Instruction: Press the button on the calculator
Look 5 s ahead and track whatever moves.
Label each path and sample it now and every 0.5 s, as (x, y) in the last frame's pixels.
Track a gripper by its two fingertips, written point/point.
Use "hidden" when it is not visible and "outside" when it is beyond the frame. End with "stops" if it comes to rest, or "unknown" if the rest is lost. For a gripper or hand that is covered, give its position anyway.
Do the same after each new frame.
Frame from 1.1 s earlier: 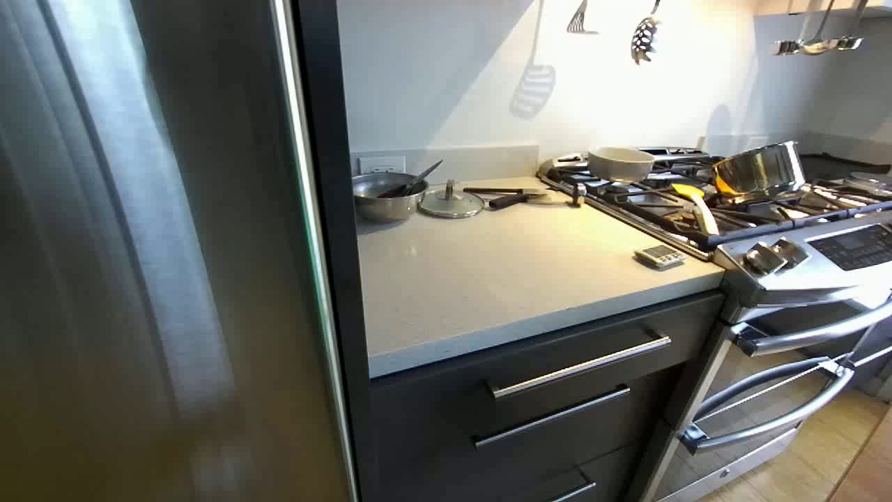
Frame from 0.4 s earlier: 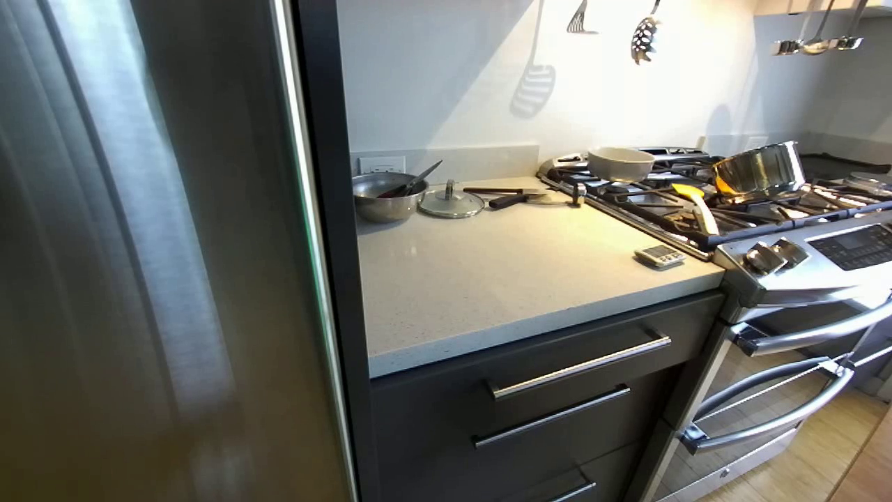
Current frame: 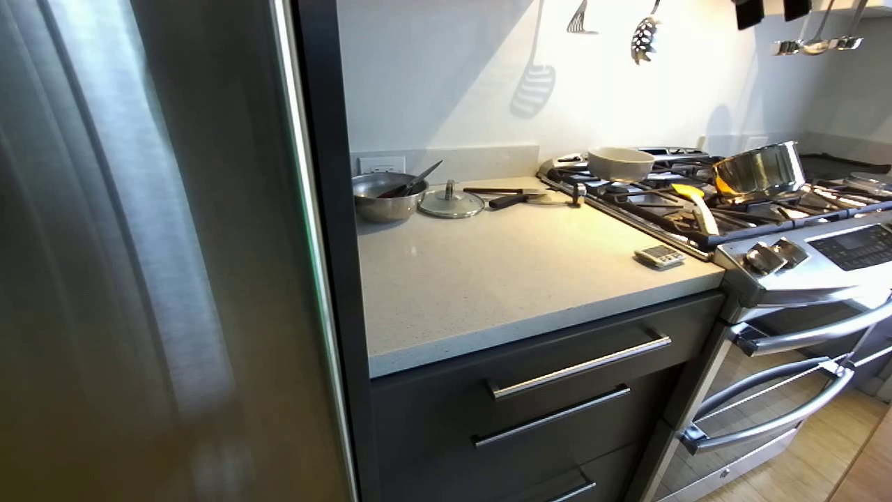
gripper: (798, 17)/(755, 27) (741, 105)/(723, 122) (719, 146)/(708, 166) (716, 152)/(703, 172) (710, 183)/(691, 202) (714, 189)/(693, 208) (720, 220)/(694, 233) (703, 237)/(692, 242) (687, 245)/(686, 245) (683, 251)/(683, 251) (678, 253)/(677, 253)

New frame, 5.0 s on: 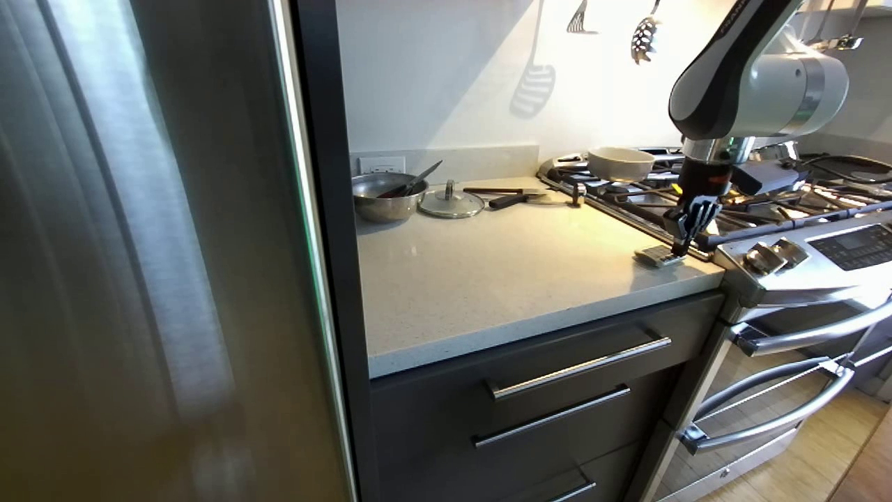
gripper: (678, 253)/(677, 253) (675, 254)/(674, 254) (673, 250)/(673, 250) (677, 233)/(668, 237) (686, 216)/(662, 228) (687, 205)/(662, 218) (692, 193)/(666, 206) (697, 179)/(671, 193) (698, 169)/(672, 183) stops

